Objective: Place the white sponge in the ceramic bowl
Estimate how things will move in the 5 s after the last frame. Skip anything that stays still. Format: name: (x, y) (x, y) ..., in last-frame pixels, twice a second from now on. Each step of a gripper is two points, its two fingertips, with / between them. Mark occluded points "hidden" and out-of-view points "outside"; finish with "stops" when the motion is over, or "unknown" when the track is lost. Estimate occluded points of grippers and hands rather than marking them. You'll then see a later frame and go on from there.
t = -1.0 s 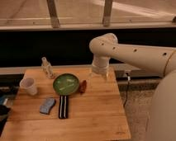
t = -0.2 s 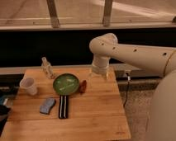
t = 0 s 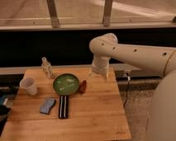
robot's right gripper: (89, 80)/(106, 82) (89, 80)/(106, 82) (87, 80)/(103, 82) (67, 78)/(84, 78) (46, 86)/(64, 84) (42, 88)/(61, 85) (43, 94)/(61, 91) (39, 98)/(57, 96) (33, 103)/(51, 100) (36, 106)/(52, 103) (37, 107)/(53, 104)

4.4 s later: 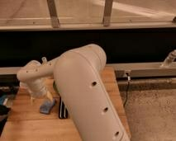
blue-grey sponge: (48, 106) (48, 106) (48, 106) (47, 106) (46, 106) (40, 99) (39, 84) (46, 75) (47, 74) (57, 75) (62, 76)
robot's right gripper: (35, 106)/(52, 102) (37, 107)/(53, 104) (39, 109)/(54, 106) (42, 110)/(52, 107) (46, 109)/(47, 109) (41, 103)/(42, 103) (38, 88)/(39, 88) (48, 77)/(49, 77) (48, 78)/(49, 77) (57, 79)/(59, 79) (63, 80)/(64, 80)

